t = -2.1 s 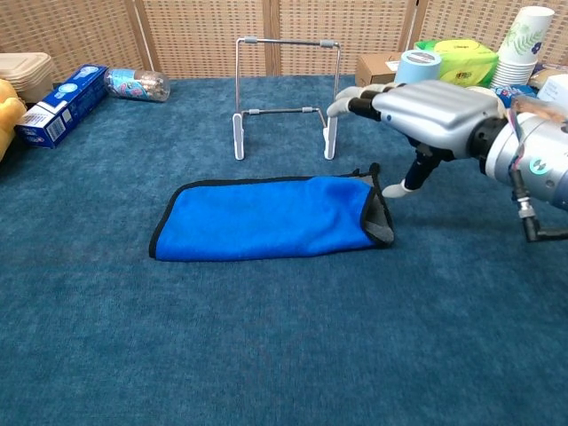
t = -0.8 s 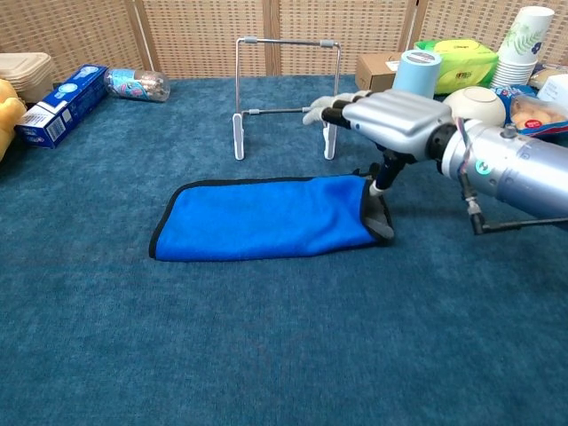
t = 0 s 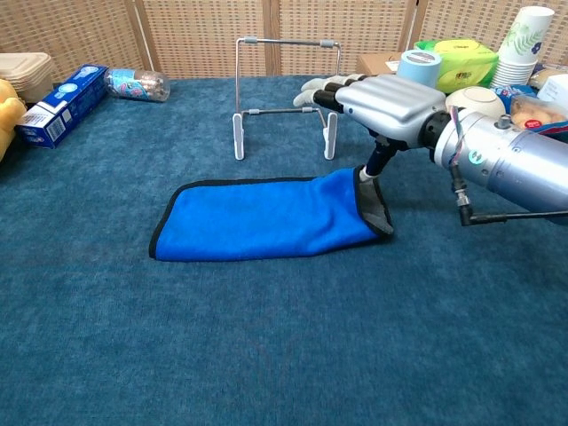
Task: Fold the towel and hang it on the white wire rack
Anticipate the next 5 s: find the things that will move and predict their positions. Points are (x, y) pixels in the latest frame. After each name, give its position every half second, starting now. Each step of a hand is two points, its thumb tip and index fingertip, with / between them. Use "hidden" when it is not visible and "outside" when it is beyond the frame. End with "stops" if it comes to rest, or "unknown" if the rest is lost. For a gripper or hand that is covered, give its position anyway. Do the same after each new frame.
right robot hand: (353, 180)/(296, 105) (352, 168)/(295, 94) (367, 178)/(309, 114) (392, 168)/(327, 105) (402, 165)/(337, 91) (381, 196)/(312, 113) (357, 221)/(285, 142) (364, 222)/(293, 150) (387, 214)/(316, 147) (400, 207)/(332, 138) (424, 174)/(366, 89)

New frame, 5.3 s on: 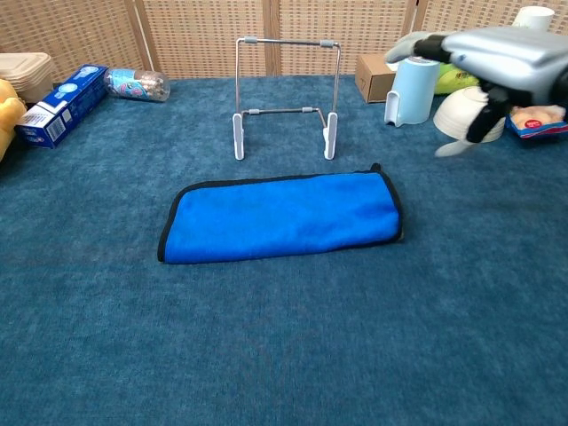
left robot hand: outside outside outside (0, 186)/(26, 128) (84, 207)/(116, 154) (122, 209)/(152, 163) (144, 205)/(173, 164) (164, 208)/(191, 169) (179, 207)/(204, 169) (185, 205)/(208, 169) (189, 203)/(210, 173)

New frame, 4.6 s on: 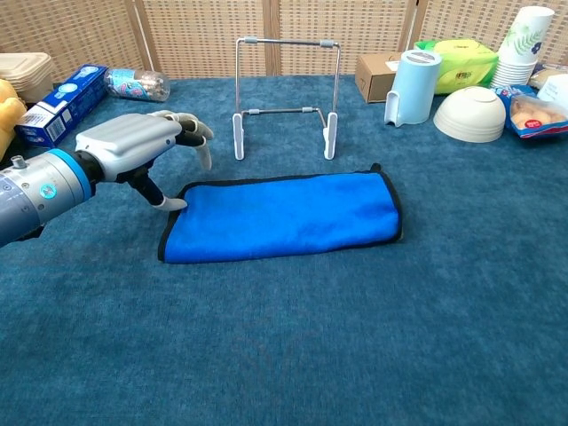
left robot hand: (186, 204)/(209, 169) (190, 203)/(211, 175) (194, 202)/(211, 180) (195, 199)/(205, 185) (193, 192)/(197, 183) (195, 190)/(198, 181) (189, 188)/(210, 154) (176, 198)/(207, 154) (175, 210)/(208, 165) (173, 224)/(209, 175) (153, 225)/(192, 176)

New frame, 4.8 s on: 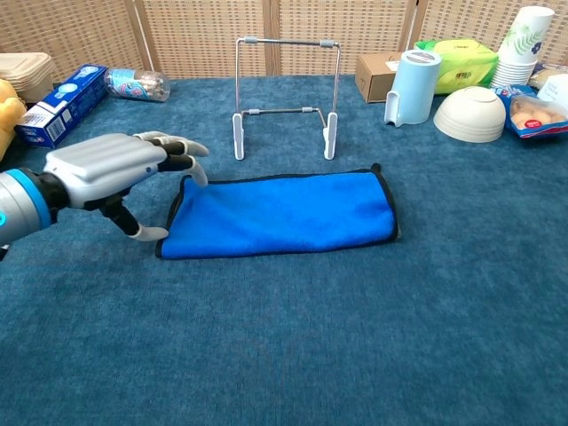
blue towel with black trim: (279, 214) (279, 214) (279, 214) (279, 214) (280, 213) (285, 214) (287, 213) (287, 209) stops
left robot hand: (167, 233)/(204, 184) (133, 213)/(173, 164) (142, 223)/(186, 177) (173, 227)/(215, 181) (187, 220)/(230, 175) (199, 216)/(231, 183) (205, 208)/(211, 195) (205, 199)/(207, 189) (201, 209)/(221, 191) (206, 210)/(231, 187) (211, 194)/(215, 183)

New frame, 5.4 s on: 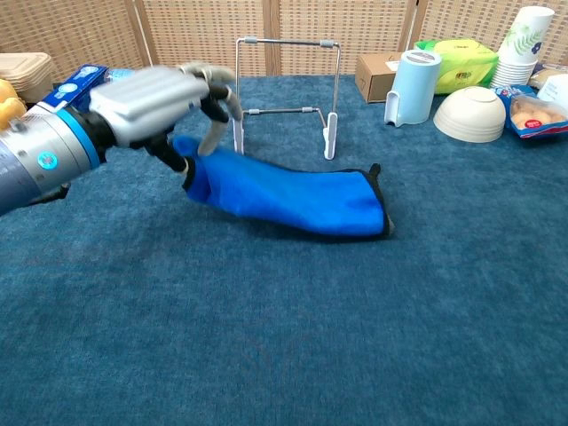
blue towel with black trim: (284, 193) (251, 106) (274, 40) (288, 35) (289, 41) (289, 46) (288, 53) (287, 60) (286, 74) (287, 80) (287, 80)
left robot hand: (205, 164)/(203, 153) (201, 23)/(197, 7) outside outside outside outside (283, 11)/(288, 0) (276, 7)/(288, 0) (263, 4)/(288, 0) outside (181, 19)/(209, 0)

